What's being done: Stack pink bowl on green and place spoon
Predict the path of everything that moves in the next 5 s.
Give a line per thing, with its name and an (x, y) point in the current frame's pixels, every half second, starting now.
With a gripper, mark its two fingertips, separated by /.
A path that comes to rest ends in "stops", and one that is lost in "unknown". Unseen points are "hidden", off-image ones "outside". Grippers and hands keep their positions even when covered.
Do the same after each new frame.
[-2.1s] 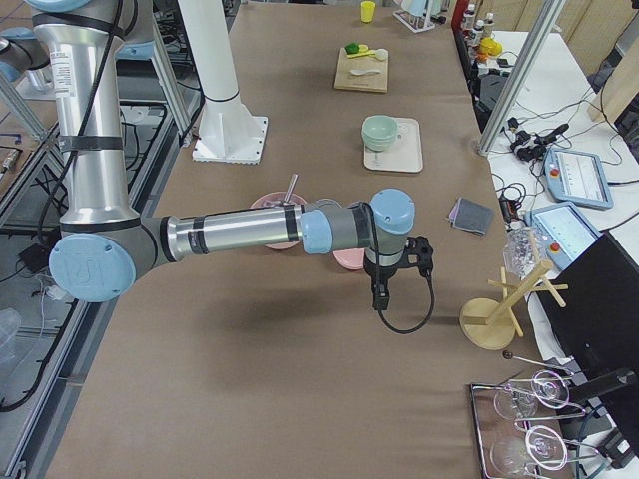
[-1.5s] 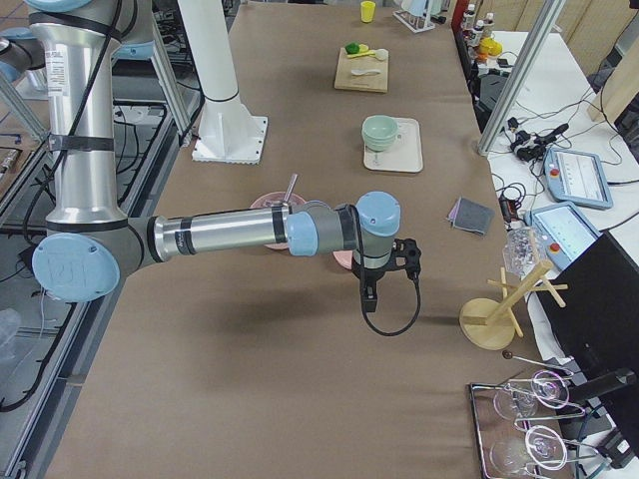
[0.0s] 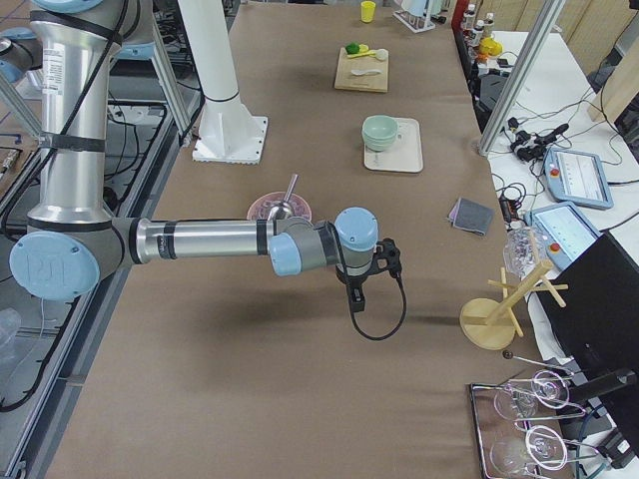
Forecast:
small pink bowl: hidden hidden hidden (352, 253) (357, 243) (361, 232) (371, 198) (386, 141) (385, 126) (382, 121) (381, 122)
robot's left gripper: outside/(362, 2) outside/(362, 2) outside/(363, 3) outside/(363, 4) outside/(364, 5) (364, 5)/(366, 12) (367, 19)/(372, 27) (368, 36)/(374, 43) (367, 46)/(373, 55) (368, 53)/(373, 62) (367, 58)/(373, 66)
robot's right gripper: (347, 273)/(355, 305) (346, 266)/(351, 297) (353, 252)/(356, 279) (356, 251)/(360, 274) (357, 258)/(359, 273) (359, 260)/(359, 261) (379, 201)/(379, 203) (383, 147)/(382, 148) (377, 131)/(377, 132) stops

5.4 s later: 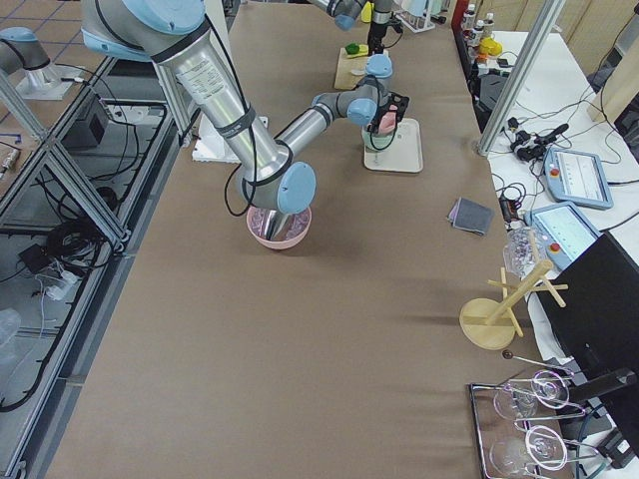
white spoon: (364, 72) (364, 72) (364, 72) (364, 72) (364, 72) (371, 79) (379, 88) (387, 96) hidden hidden hidden
robot's left gripper: (367, 61)/(372, 69) (365, 67)/(369, 74) (365, 71)/(368, 75) (365, 73)/(367, 76) (365, 73)/(367, 76) (366, 74)/(367, 76) (379, 80)/(381, 81) (391, 96)/(394, 97) (392, 104)/(396, 105) (386, 92)/(398, 98) (378, 58)/(386, 63)
robot's right gripper: (376, 132)/(376, 133) (375, 133)/(375, 134) (377, 129)/(373, 138) (378, 122)/(372, 141) (377, 121)/(370, 141) (376, 120)/(369, 140) (382, 128)/(373, 150) (389, 156)/(383, 181) (390, 164)/(384, 190) (391, 165)/(385, 190) (396, 198)/(393, 225)

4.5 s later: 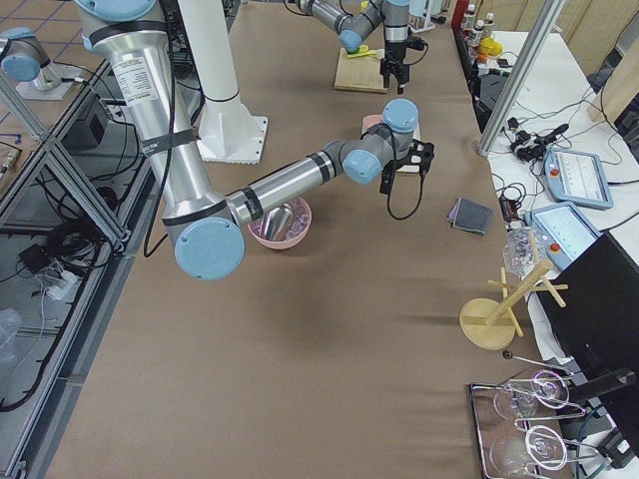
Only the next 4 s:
robot's left gripper: (385, 91)/(398, 96) (378, 54)/(385, 60) (371, 18)/(370, 27) (368, 2)/(363, 11) outside/(362, 8) stops
robot's right gripper: (392, 166)/(386, 191) (397, 203)/(394, 231) (392, 263)/(396, 295) (391, 271)/(396, 304) (385, 273)/(392, 305) (382, 268)/(388, 300) (382, 265)/(388, 297) stops

